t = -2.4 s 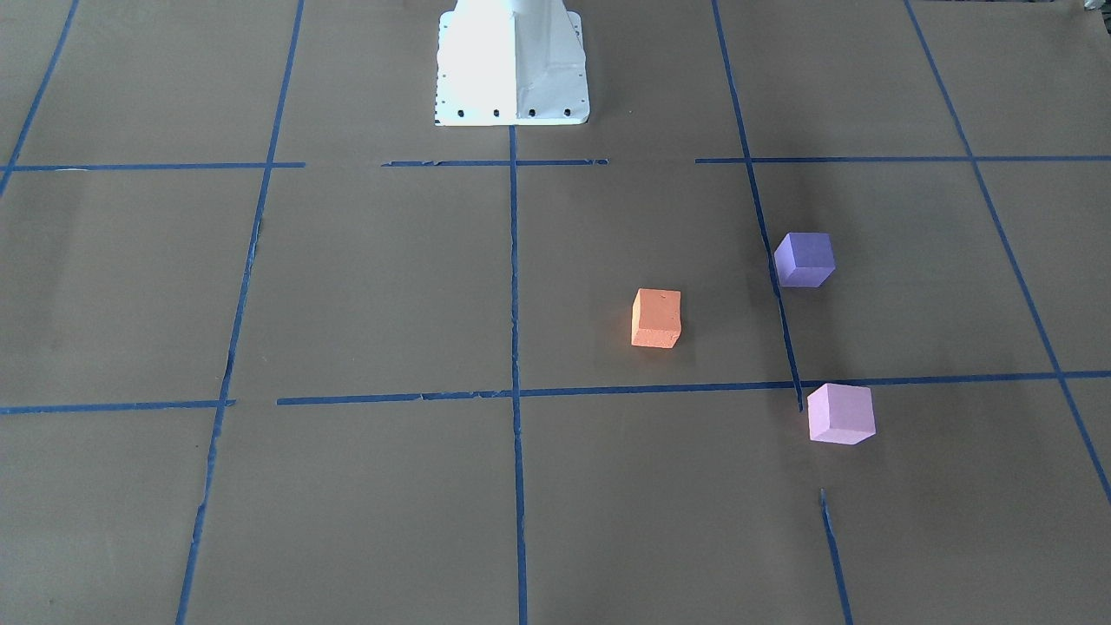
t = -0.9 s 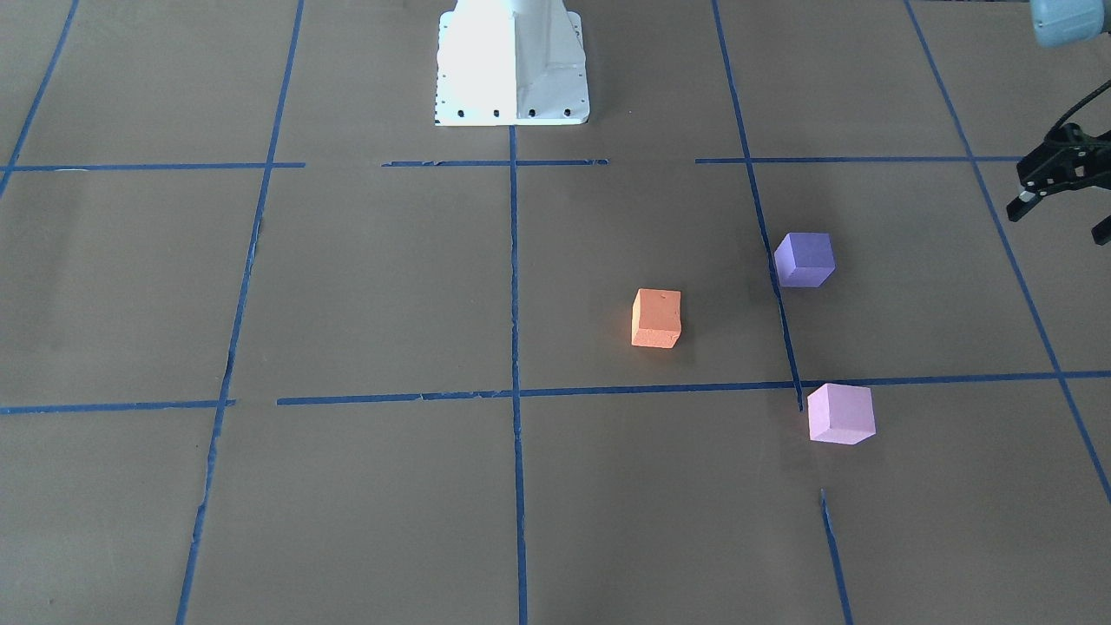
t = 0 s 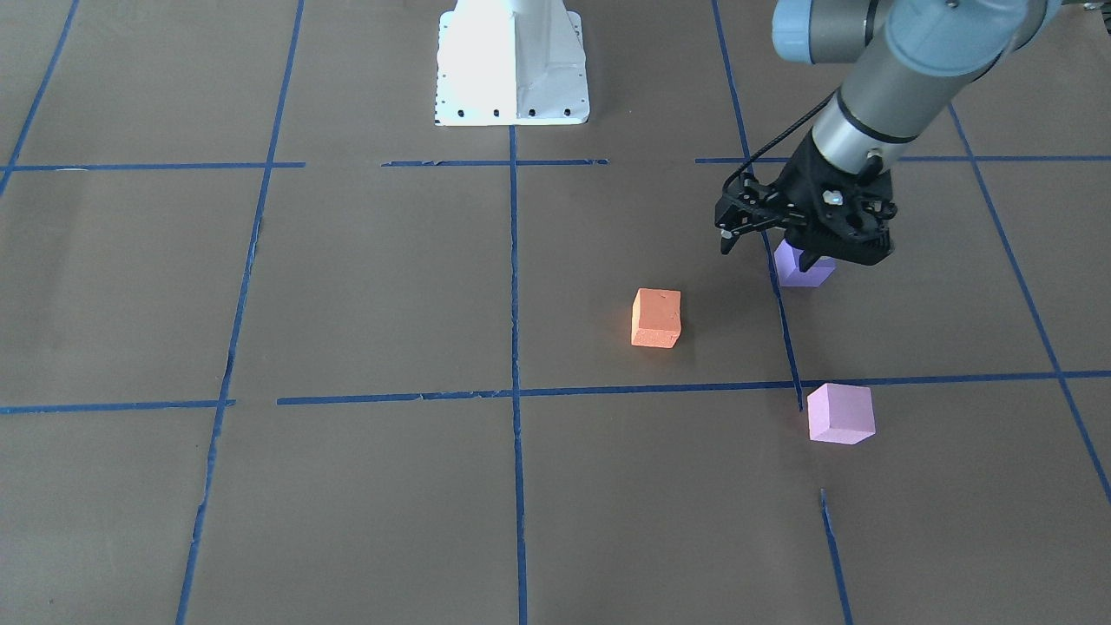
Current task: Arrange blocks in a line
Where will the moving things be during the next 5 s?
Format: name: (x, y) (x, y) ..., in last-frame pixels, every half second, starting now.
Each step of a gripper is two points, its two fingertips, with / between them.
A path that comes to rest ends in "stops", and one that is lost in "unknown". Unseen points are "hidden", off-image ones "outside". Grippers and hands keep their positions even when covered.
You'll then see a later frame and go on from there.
orange block: (656, 318) (656, 318) (656, 318) (656, 318) (656, 318) (660, 317) (690, 314) (719, 310) (750, 309) (788, 317) (816, 323)
robot's left gripper: (767, 280)/(696, 267) (713, 293)/(647, 288) (698, 303)/(635, 301) (692, 314)/(631, 312) (679, 315)/(620, 313) (676, 320)/(621, 317) (679, 330)/(642, 329) (723, 317)/(683, 315) (775, 311)/(738, 309) (820, 325)/(786, 323) (837, 330)/(805, 329)

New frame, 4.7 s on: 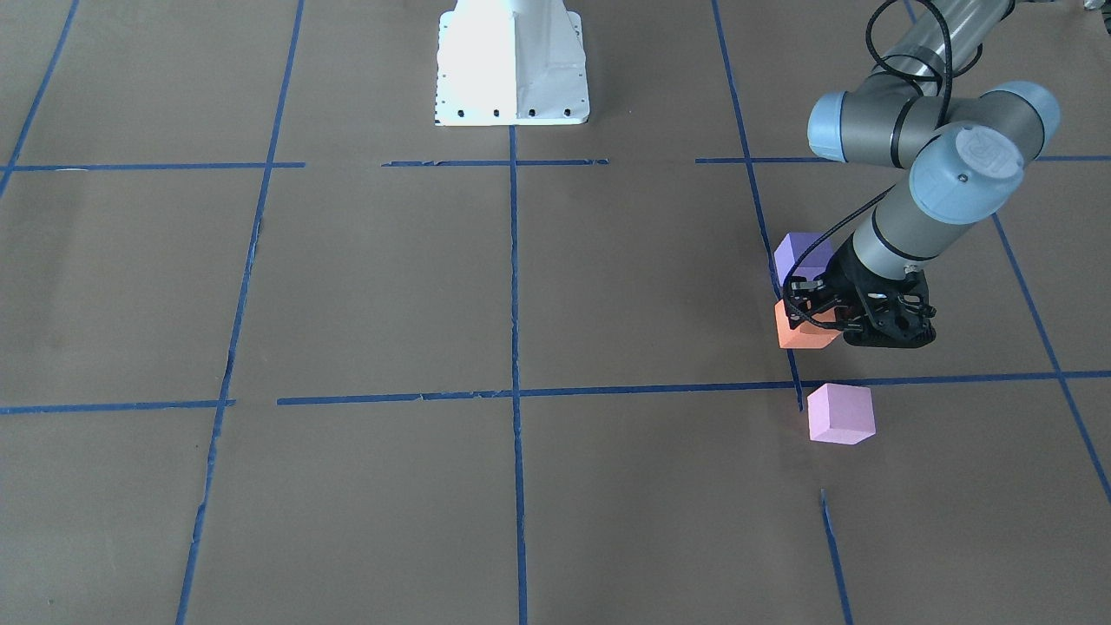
robot's left gripper: (829, 329)/(796, 328) (842, 332)/(810, 331) (845, 333)/(814, 333) (862, 331)/(802, 330) (876, 337)/(813, 334) (960, 333)/(887, 320) outside/(1080, 270) outside outside stops

